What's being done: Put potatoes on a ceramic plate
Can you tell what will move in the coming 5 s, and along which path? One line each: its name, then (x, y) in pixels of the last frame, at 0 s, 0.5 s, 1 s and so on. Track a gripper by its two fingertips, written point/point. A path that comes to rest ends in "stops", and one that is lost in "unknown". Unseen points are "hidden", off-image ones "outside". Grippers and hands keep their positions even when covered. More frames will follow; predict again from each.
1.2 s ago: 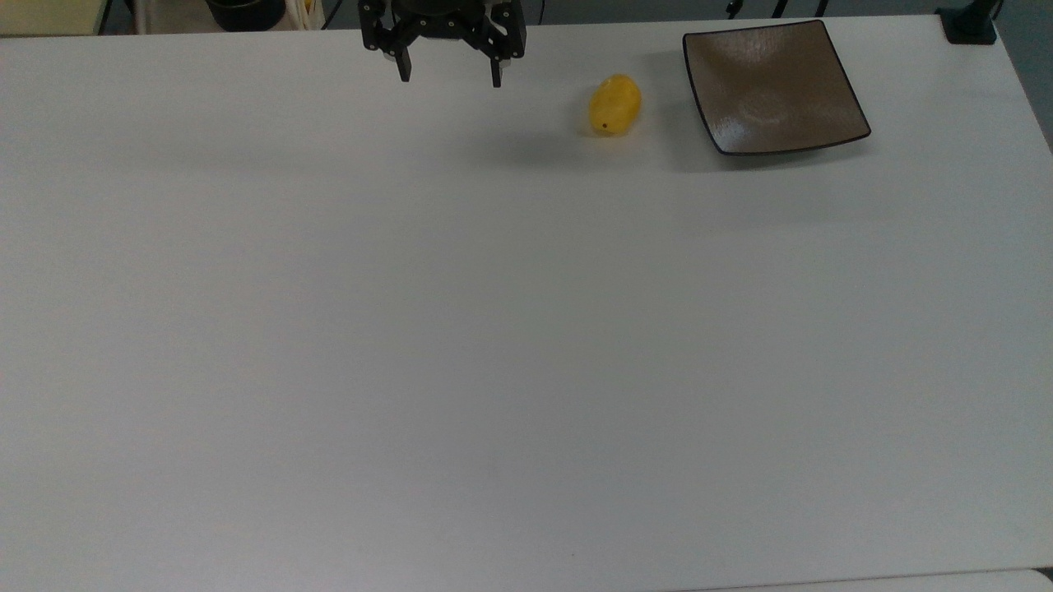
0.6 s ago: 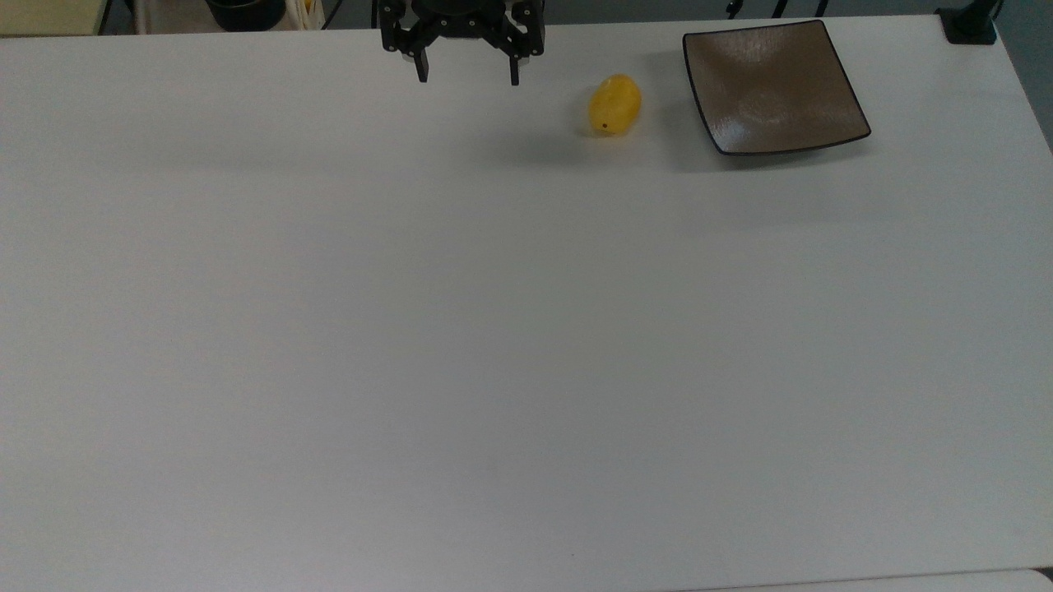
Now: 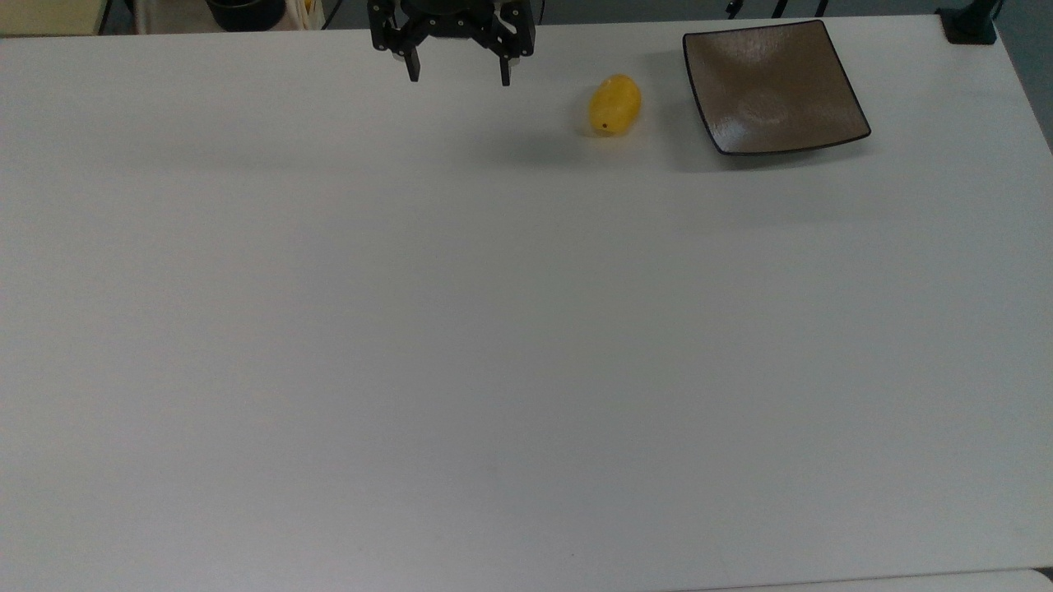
yellow potato: (615, 105) (615, 105) (615, 105) (615, 105) (615, 105) (615, 105) (615, 105) (615, 105) (615, 104) (627, 104) (685, 89)
gripper: (421, 77)/(504, 80) (436, 75)/(516, 88) (465, 95)/(535, 121) (515, 92)/(585, 112) (547, 93)/(614, 109) (566, 89)/(632, 101) (581, 97)/(645, 106) (580, 101)/(642, 110) (591, 105)/(637, 112) (598, 108)/(646, 114) (661, 92)/(714, 95)

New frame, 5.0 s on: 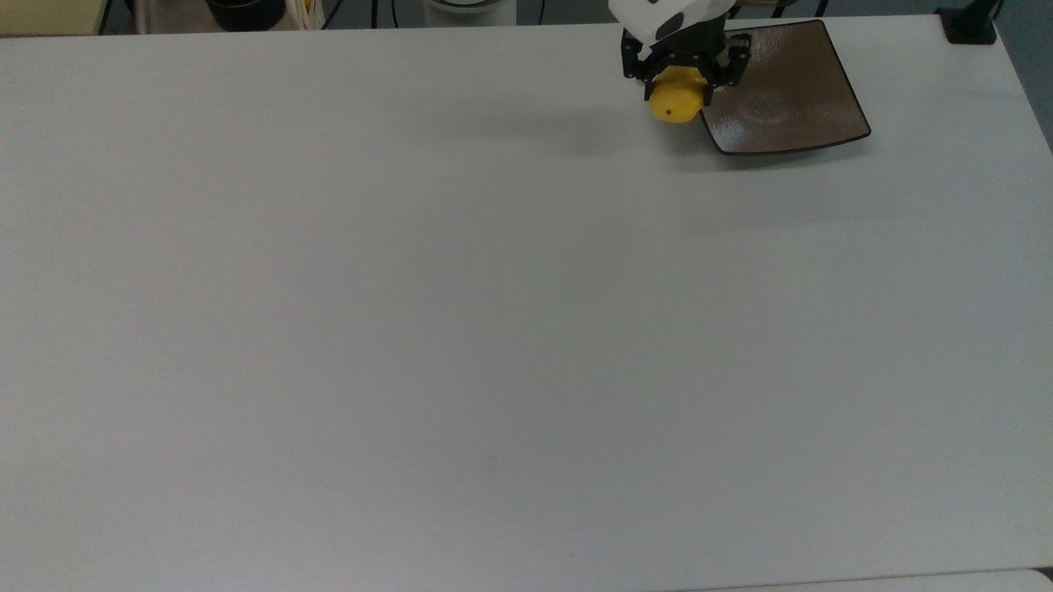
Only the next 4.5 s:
yellow potato: (678, 92) (739, 77) (791, 72) (792, 80) (754, 98) stops
gripper: (655, 94)/(708, 98) (730, 73)/(783, 71) (739, 78)/(805, 74) (737, 78)/(809, 74) (692, 93)/(763, 91) (533, 92)/(610, 93) (443, 84)/(526, 91) (395, 75)/(481, 79) stops

